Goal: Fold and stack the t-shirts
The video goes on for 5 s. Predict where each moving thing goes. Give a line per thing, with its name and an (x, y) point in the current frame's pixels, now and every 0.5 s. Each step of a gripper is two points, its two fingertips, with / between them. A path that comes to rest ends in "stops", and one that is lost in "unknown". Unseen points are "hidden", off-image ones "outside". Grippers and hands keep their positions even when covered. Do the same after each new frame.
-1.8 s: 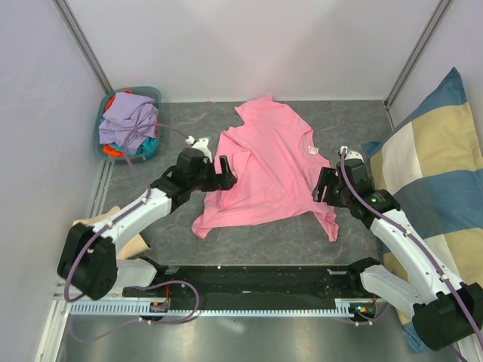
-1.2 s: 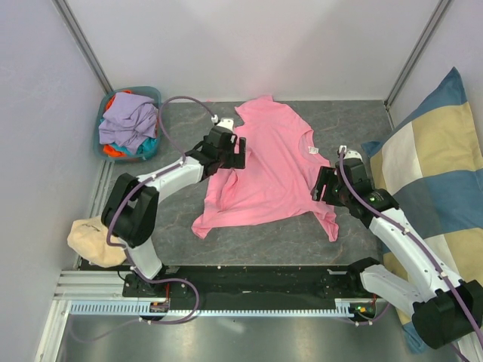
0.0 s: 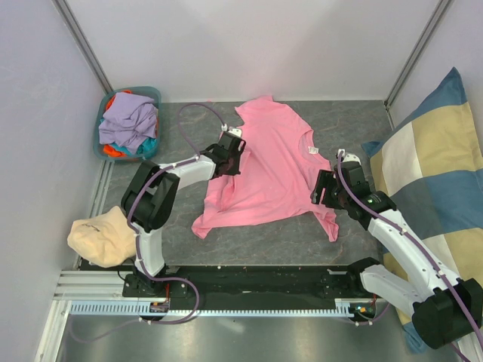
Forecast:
pink t-shirt: (269, 169) (263, 169) (256, 169) stops
robot's left gripper: (235, 170)/(235, 170) (206, 146)/(206, 146) (181, 142)/(181, 142) (168, 125)/(168, 125) (159, 129)/(183, 126) (181, 163)/(205, 159) (178, 178)/(202, 174) (178, 182)/(202, 179) (178, 187)/(202, 184) (175, 188)/(199, 185) (174, 191)/(199, 188)
robot's right gripper: (311, 196)/(330, 199) (310, 196)/(329, 200) (309, 197)/(328, 200) (308, 198)/(327, 201) (307, 198)/(326, 201) (302, 208)/(321, 212) (317, 217)/(335, 227) (308, 232)/(328, 240) (296, 234)/(316, 241) (264, 227)/(285, 231) (279, 208)/(301, 214)

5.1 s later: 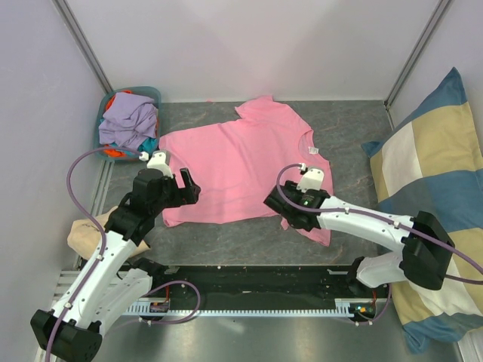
pink t-shirt: (254, 170) (248, 169) (244, 167) stops
robot's left gripper: (174, 191)/(199, 188) (174, 192)/(198, 189) (171, 192)/(196, 189) (171, 192)/(196, 189) (170, 191)/(195, 188) (170, 191)/(195, 188) (170, 191)/(195, 188) (170, 191)/(195, 188) (176, 199)/(200, 194) (165, 215)/(188, 206) (159, 234)/(177, 220)
robot's right gripper: (289, 203)/(310, 210) (283, 204)/(303, 207) (259, 193)/(279, 196) (261, 203)/(283, 204) (284, 232)/(306, 237) (288, 236)/(307, 241) (279, 239)/(295, 241) (279, 239)/(279, 239) (280, 240)/(280, 240) (280, 239)/(280, 239) (276, 237)/(276, 237)

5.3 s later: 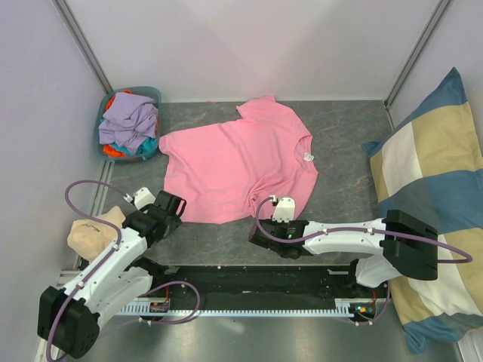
pink t-shirt: (243, 167) (243, 167) (243, 167) (243, 167) (243, 167) (243, 167) (243, 167) (243, 163) (244, 159) (255, 154) (274, 156)
robot's left gripper: (161, 232)/(174, 222) (163, 228)/(174, 219) (165, 226)/(172, 220) (168, 223)/(169, 223) (162, 229)/(176, 217) (163, 230)/(175, 219) (170, 223)/(170, 223) (166, 206)/(166, 206) (145, 181)/(145, 181) (145, 168)/(145, 168) (149, 129)/(149, 129)
robot's right gripper: (274, 237)/(274, 237) (274, 238)/(274, 238) (274, 238)/(274, 238) (275, 238)/(275, 238) (276, 239)/(276, 239) (277, 239)/(277, 239) (278, 239)/(278, 239) (292, 221)/(292, 221) (327, 184)/(327, 184) (356, 153)/(356, 153) (394, 97)/(394, 97)

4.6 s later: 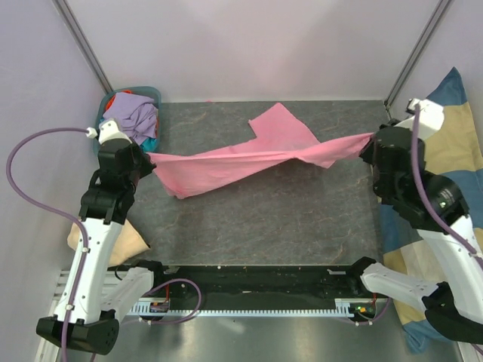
pink t-shirt: (258, 153) (277, 155) (277, 156) (267, 181) (269, 189) (277, 185) (285, 180) (279, 189) (259, 196) (262, 177) (276, 181)
robot's left gripper: (147, 156)/(147, 156) (141, 117)/(141, 117) (137, 105)/(137, 105) (159, 148)/(159, 148) (166, 159)/(166, 159) (148, 93)/(148, 93) (151, 122)/(151, 122) (143, 166)/(143, 166) (165, 139)/(165, 139) (154, 126)/(154, 126) (150, 172)/(150, 172)
robot's right gripper: (373, 135)/(373, 135) (404, 90)/(404, 90) (410, 90)/(410, 90) (375, 133)/(375, 133) (364, 143)/(364, 143) (382, 79)/(382, 79) (387, 103)/(387, 103) (419, 126)/(419, 126) (354, 118)/(354, 118) (370, 90)/(370, 90) (390, 131)/(390, 131)

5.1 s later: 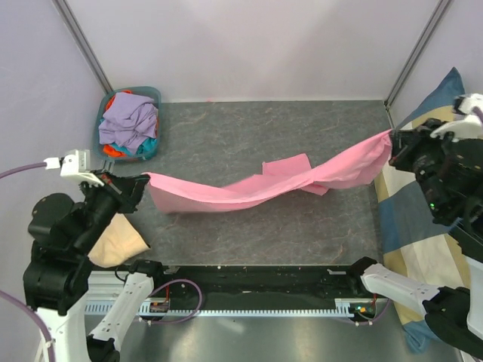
pink t-shirt: (278, 182) (274, 148) (281, 106) (274, 119) (266, 151) (266, 158) (266, 158) (266, 162) stops
robot's left gripper: (148, 173)/(148, 173) (174, 135)/(174, 135) (184, 74)/(184, 74) (167, 116)/(167, 116) (181, 183)/(181, 183) (178, 189)/(178, 189) (172, 186)/(172, 186) (160, 193)/(182, 182) (162, 186)/(184, 174) (167, 189)/(188, 178) (168, 193)/(189, 182)
robot's right gripper: (393, 130)/(393, 130) (352, 127)/(352, 127) (376, 55)/(376, 55) (398, 102)/(398, 102) (348, 188)/(348, 188) (345, 190)/(345, 190) (345, 194)/(345, 194) (342, 186)/(357, 193) (328, 191)/(342, 195) (285, 221)/(304, 220) (291, 222)/(314, 224)

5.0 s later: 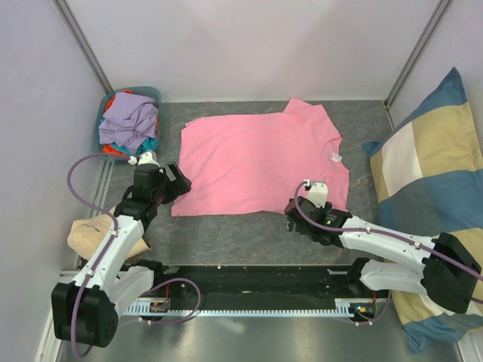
robot's right gripper: (290, 222)/(314, 224) (292, 225)/(314, 227) (293, 226)/(310, 228) (297, 227)/(305, 228) (298, 231)/(301, 231) (297, 239)/(299, 240) (290, 247)/(292, 247) (288, 210)/(308, 214) (312, 201)/(332, 207) (310, 222)/(329, 229) (308, 230)/(327, 237)

